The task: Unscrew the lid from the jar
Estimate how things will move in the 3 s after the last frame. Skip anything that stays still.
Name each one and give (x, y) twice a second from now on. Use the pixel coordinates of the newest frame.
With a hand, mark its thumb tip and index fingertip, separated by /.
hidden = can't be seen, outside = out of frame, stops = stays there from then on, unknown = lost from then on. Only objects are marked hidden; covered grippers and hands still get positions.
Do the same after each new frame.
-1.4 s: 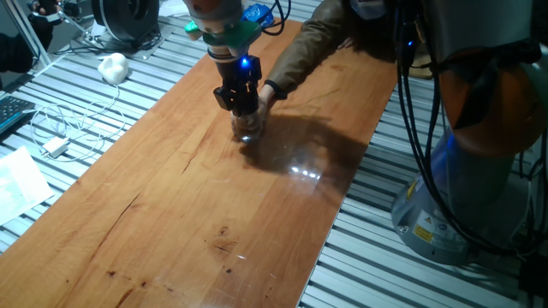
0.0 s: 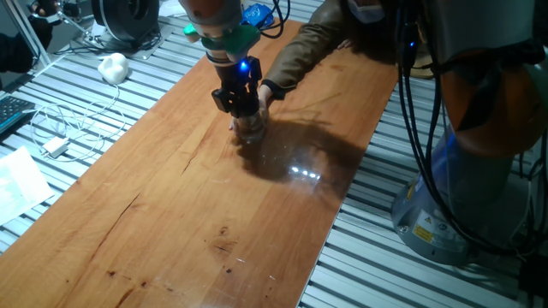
human hand on the left: (264, 125)/(230, 128) (264, 125)/(230, 128) (265, 125)/(230, 128) (265, 125)/(231, 128) (269, 115)/(248, 117) (280, 91)/(269, 93) (287, 84)/(276, 87)

